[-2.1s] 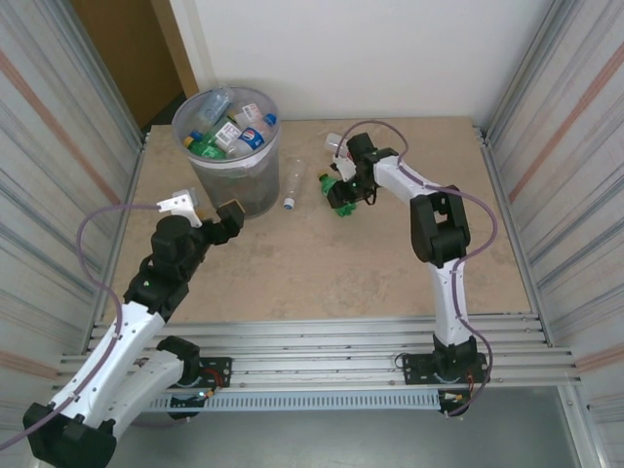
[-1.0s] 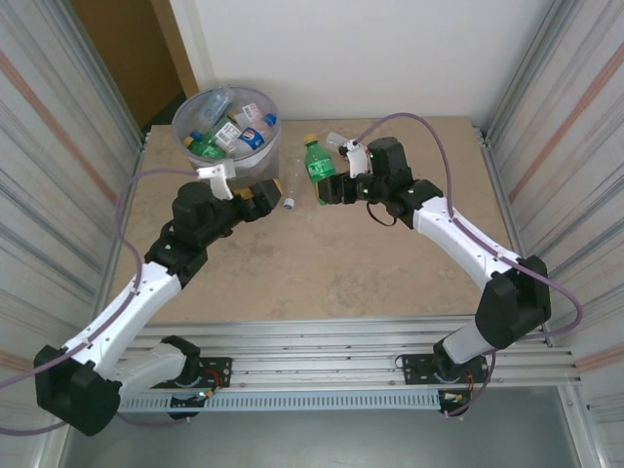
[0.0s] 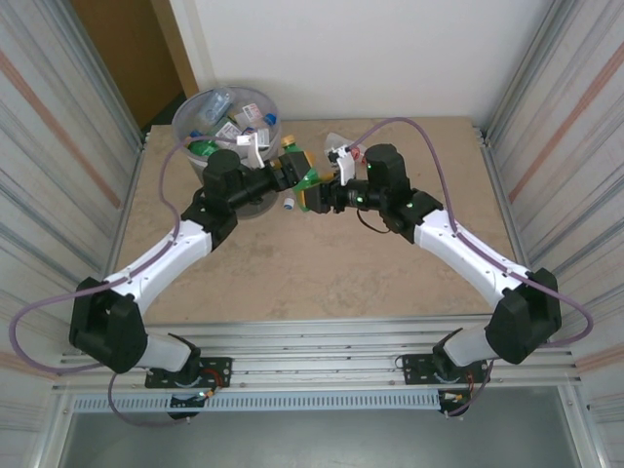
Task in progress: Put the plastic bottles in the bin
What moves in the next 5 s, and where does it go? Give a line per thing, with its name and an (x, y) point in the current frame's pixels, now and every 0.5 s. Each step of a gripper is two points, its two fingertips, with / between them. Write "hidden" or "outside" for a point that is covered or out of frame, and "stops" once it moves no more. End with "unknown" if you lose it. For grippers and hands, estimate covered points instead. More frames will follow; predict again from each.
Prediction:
green plastic bottle: (301, 175) (294, 170) (244, 134) (210, 126) (206, 134) (205, 135) (206, 135) (208, 136) (215, 118) (208, 120) (202, 126)
robot's left gripper: (297, 162)/(312, 158) (301, 162)/(312, 159) (231, 108)/(252, 108) (199, 113)/(221, 108) (184, 122)/(199, 110) (190, 122)/(201, 111) (185, 121)/(199, 102) (182, 122)/(202, 98) (192, 107)/(221, 90) (191, 110)/(223, 94) (187, 117)/(221, 101)
robot's right gripper: (300, 192)/(312, 184) (296, 195)/(315, 182) (312, 182)/(339, 167) (314, 182)/(343, 169) (312, 187)/(340, 175) (312, 190)/(340, 179) (311, 192)/(339, 181) (308, 194)/(336, 183) (299, 169)/(327, 160) (305, 166)/(333, 158) (325, 153)/(354, 150)

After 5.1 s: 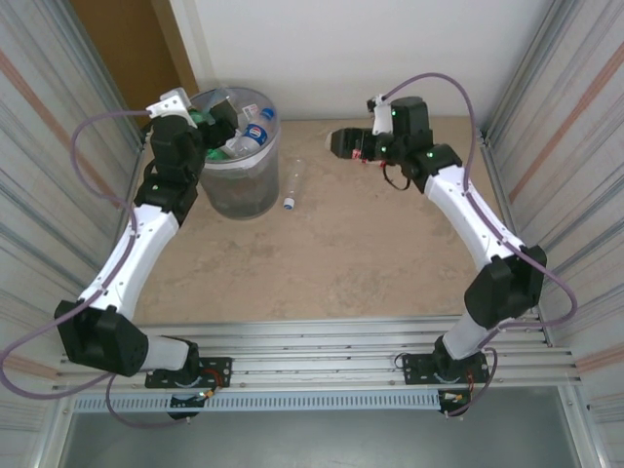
red-label bottle with red cap: (355, 150) (355, 150) (355, 150) (355, 150) (355, 150) (358, 150) (362, 150) (362, 154) (364, 153) (344, 139) (316, 122)
robot's left gripper: (190, 119)/(224, 105) (211, 144)/(244, 135) (213, 178)/(246, 171) (210, 181)/(243, 175) (207, 183)/(240, 176) (206, 188)/(239, 181) (206, 189)/(238, 182) (204, 191)/(236, 184) (189, 218)/(218, 202) (194, 229)/(222, 212) (201, 228)/(228, 213)
robot's right gripper: (335, 140)/(364, 139) (361, 130)/(388, 133) (359, 133)/(382, 137) (361, 129)/(382, 136) (358, 141)/(377, 150) (349, 162)/(367, 167) (352, 171)/(367, 171) (359, 174)/(367, 174) (361, 180)/(370, 181) (341, 165)/(350, 165) (319, 164)/(328, 163)

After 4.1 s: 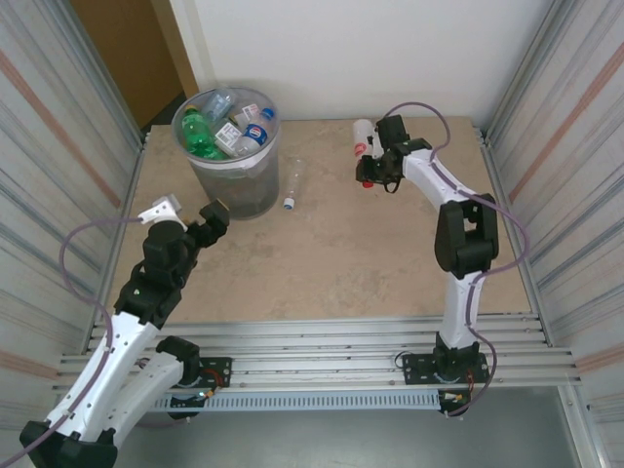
red-label bottle with red cap: (365, 152) (337, 135) (309, 118) (281, 101) (243, 102) (231, 110) (226, 111) (217, 154) (212, 195) (226, 188) (231, 180)
robot's left gripper: (189, 220)/(218, 204) (195, 230)/(223, 214) (202, 228)/(229, 212) (206, 227)/(233, 213) (209, 225)/(236, 212) (210, 226)/(237, 213) (211, 225)/(238, 212) (213, 225)/(240, 213) (209, 203)/(237, 192) (220, 189)/(231, 184) (227, 186)/(235, 183)
robot's right gripper: (361, 176)/(369, 177) (336, 165)/(345, 164) (315, 165)/(324, 164) (286, 139)/(293, 139) (248, 136)/(255, 136) (237, 143)/(243, 144) (229, 144)/(236, 145) (225, 142)/(235, 144) (227, 141)/(237, 143) (243, 150)/(255, 151) (256, 152)/(271, 152)

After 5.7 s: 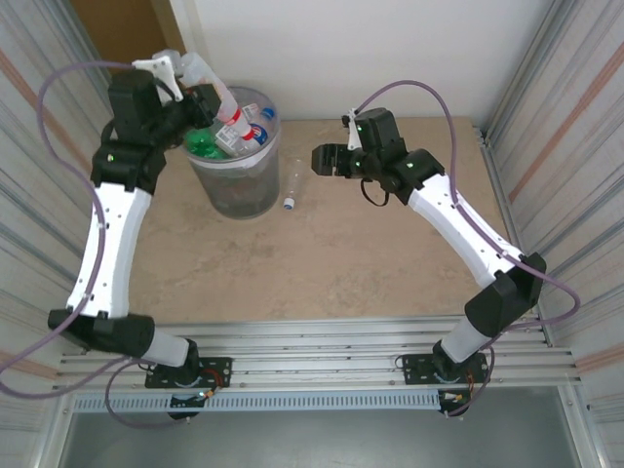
red-label bottle with red cap: (217, 96) (220, 104) (223, 113) (237, 114) (236, 117) stops
robot's left gripper: (207, 93)/(214, 91) (195, 103)/(204, 102) (207, 111)/(226, 111) (214, 103)/(240, 103) (225, 91)/(245, 90) (239, 94)/(254, 94) (237, 96)/(256, 95) (228, 83)/(256, 83) (278, 156)/(305, 162) (296, 183)/(318, 189) (287, 180)/(309, 185)
robot's right gripper: (317, 158)/(344, 158) (319, 161)/(348, 161) (317, 162)/(346, 163) (312, 165)/(339, 165) (314, 165)/(341, 166) (315, 169)/(342, 170) (317, 171)/(344, 172) (325, 170)/(355, 173) (373, 173)/(404, 182) (391, 174)/(423, 185) (390, 175)/(422, 187)

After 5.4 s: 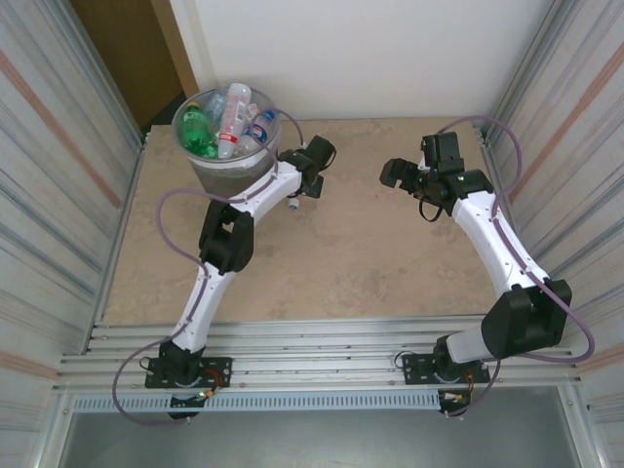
clear bottle with white cap: (297, 181) (300, 182) (305, 183) (309, 152) (285, 125) (224, 115) (215, 108) (213, 106) stops
robot's left gripper: (287, 183)/(309, 188) (289, 184)/(313, 189) (299, 186)/(315, 190) (326, 166)/(344, 173) (268, 124)/(290, 128) (211, 119)/(233, 117) (200, 117)/(221, 114) (197, 115)/(227, 110) (201, 104)/(223, 100) (198, 100)/(224, 96) (199, 96)/(221, 93)
robot's right gripper: (389, 175)/(421, 187) (388, 177)/(419, 189) (387, 177)/(418, 189) (390, 178)/(422, 191) (391, 182)/(423, 195) (391, 182)/(422, 195) (389, 183)/(421, 196) (386, 185)/(417, 198) (380, 188)/(411, 200) stops

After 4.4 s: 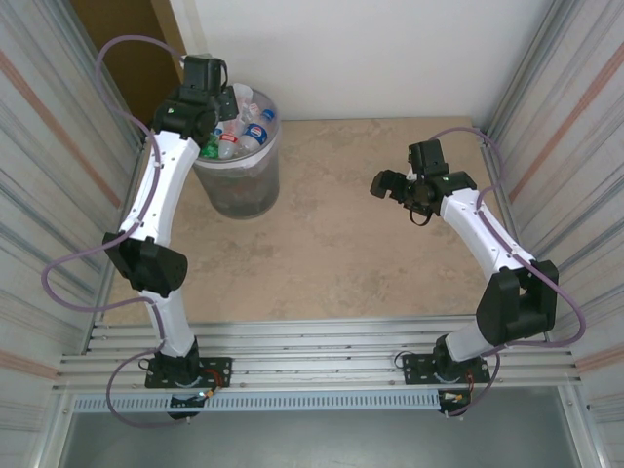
red-label bottle with red cap: (234, 120) (235, 120) (235, 120) (238, 115) (241, 111) stops
clear bottle with white cap: (212, 103) (210, 103) (209, 103) (211, 103) (213, 107) (213, 117) (214, 124) stops
robot's left gripper: (199, 103)/(224, 98) (197, 98)/(223, 94) (201, 92)/(217, 88) (202, 97)/(216, 91) (201, 101)/(217, 95) (207, 108)/(223, 101) (209, 105)/(227, 97) (214, 100)/(233, 92) (214, 99)/(235, 90) (218, 102)/(243, 94) (212, 192)/(246, 191)
robot's right gripper: (378, 189)/(409, 201) (376, 190)/(407, 201) (373, 190)/(404, 201) (371, 192)/(402, 203) (367, 196)/(397, 206) (366, 195)/(396, 206) (364, 196)/(395, 206) (363, 197)/(393, 206) (367, 192)/(400, 201) (390, 177)/(425, 187) (436, 185)/(473, 199)

